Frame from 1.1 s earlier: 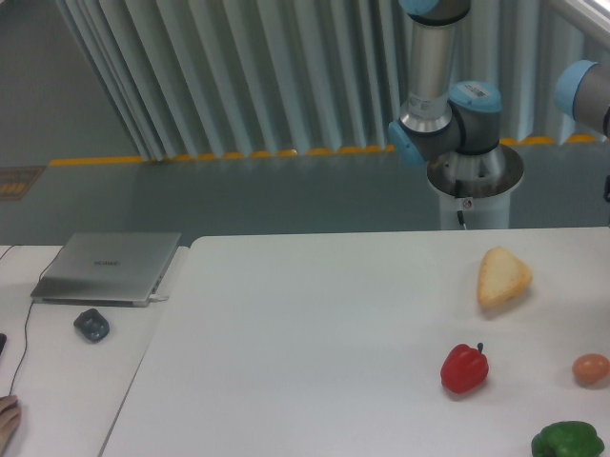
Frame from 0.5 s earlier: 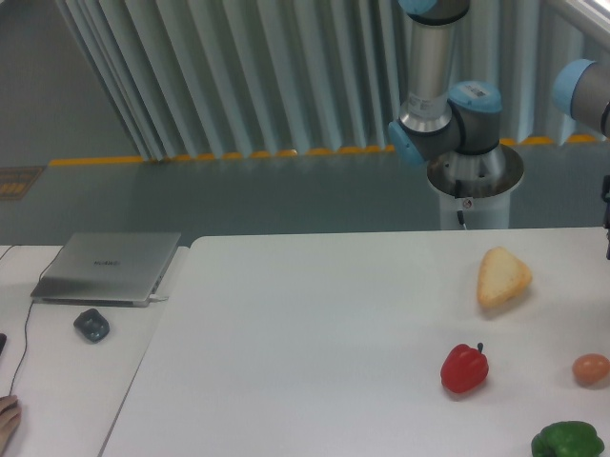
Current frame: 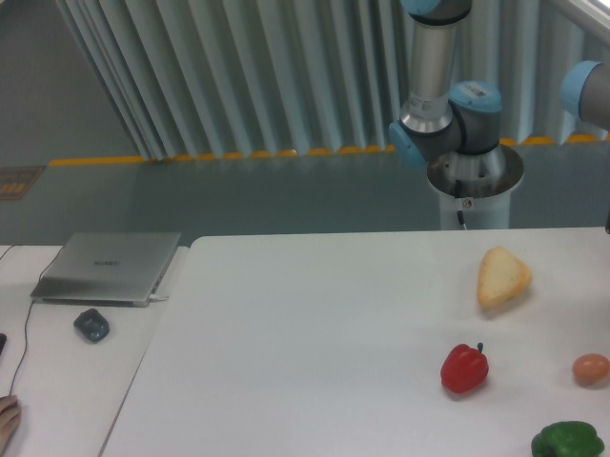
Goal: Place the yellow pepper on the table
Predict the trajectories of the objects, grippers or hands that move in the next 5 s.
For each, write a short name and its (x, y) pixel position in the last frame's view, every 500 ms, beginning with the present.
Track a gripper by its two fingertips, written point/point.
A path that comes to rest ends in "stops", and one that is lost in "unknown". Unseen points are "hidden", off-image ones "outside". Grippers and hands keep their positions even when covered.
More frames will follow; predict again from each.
gripper: outside outside outside outside outside outside outside outside outside outside (548, 324)/(543, 320)

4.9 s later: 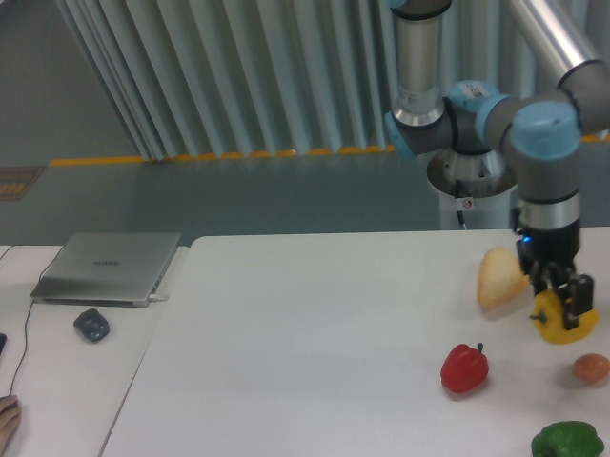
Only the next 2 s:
yellow bell pepper: (563, 317) (544, 343) (525, 369) (525, 375) (531, 375)
gripper: (559, 314)/(555, 310) (538, 352)/(533, 348) (556, 374)/(521, 342) (559, 365)/(523, 335) (607, 331)/(570, 293)

